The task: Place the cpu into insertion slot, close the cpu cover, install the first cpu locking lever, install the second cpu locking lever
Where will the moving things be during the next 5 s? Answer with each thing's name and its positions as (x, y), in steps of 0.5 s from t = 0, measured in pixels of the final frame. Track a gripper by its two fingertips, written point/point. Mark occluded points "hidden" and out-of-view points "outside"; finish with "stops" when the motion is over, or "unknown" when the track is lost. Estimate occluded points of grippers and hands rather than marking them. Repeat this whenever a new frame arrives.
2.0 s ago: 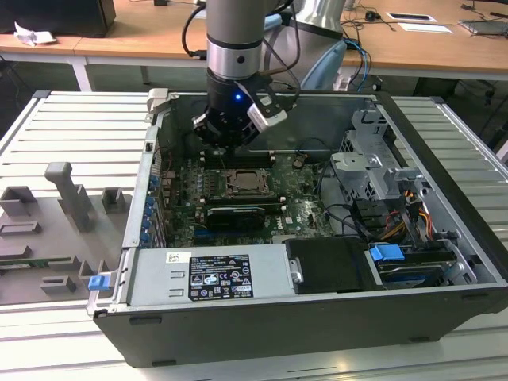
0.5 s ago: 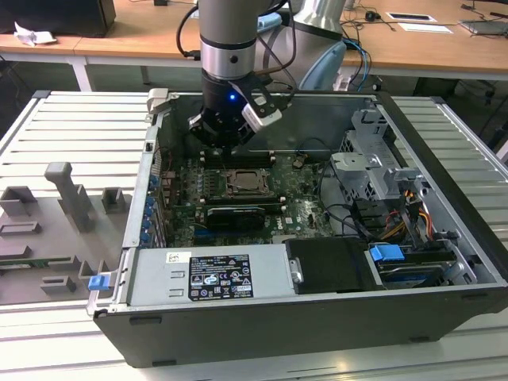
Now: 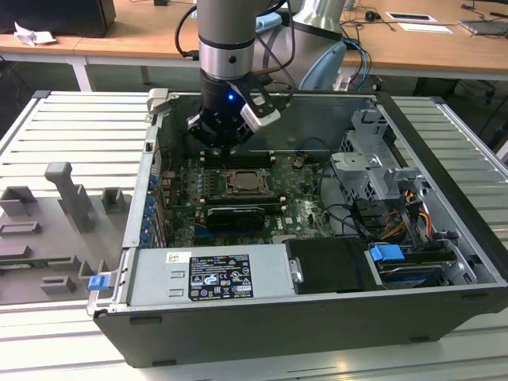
gripper: (225, 165)/(225, 165) (224, 165)/(224, 165) (223, 165)/(222, 165) (222, 165)/(221, 165) (219, 165)/(218, 165) (212, 165)/(212, 165) (211, 164)/(211, 164) (211, 159)/(211, 159) stops

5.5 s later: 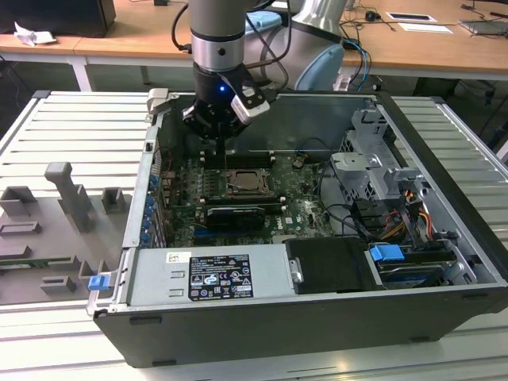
metal CPU locking lever: (226, 160) (232, 161) (238, 162) (242, 163) stops
gripper: (221, 157)/(220, 157) (230, 157)/(229, 157) (233, 157)/(232, 157) (235, 156)/(235, 156) (238, 155)/(238, 155) (239, 158)/(239, 158) (241, 160)/(241, 160) stops

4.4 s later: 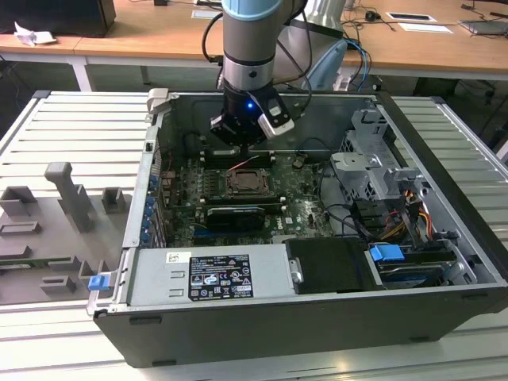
gripper: (243, 160)/(243, 160) (244, 160)/(243, 160) (248, 161)/(248, 161) (250, 162)/(250, 162) (250, 163)/(250, 163) (251, 164)/(250, 164) (252, 165)/(252, 165) (252, 165)/(252, 166) stops

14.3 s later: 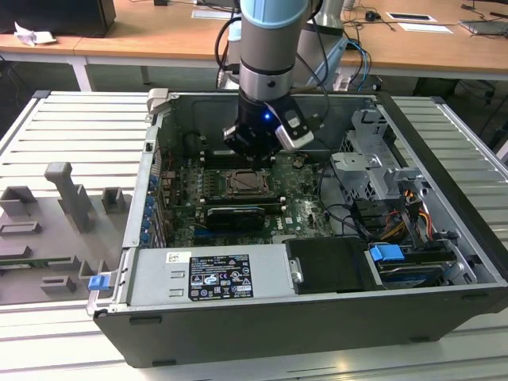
gripper: (256, 172)/(256, 172) (256, 173)/(256, 173) (257, 175)/(256, 175) (257, 177)/(257, 177) (257, 178)/(257, 178) (258, 176)/(257, 176) (258, 179)/(258, 179) (258, 181)/(258, 181) (259, 182)/(258, 182) stops

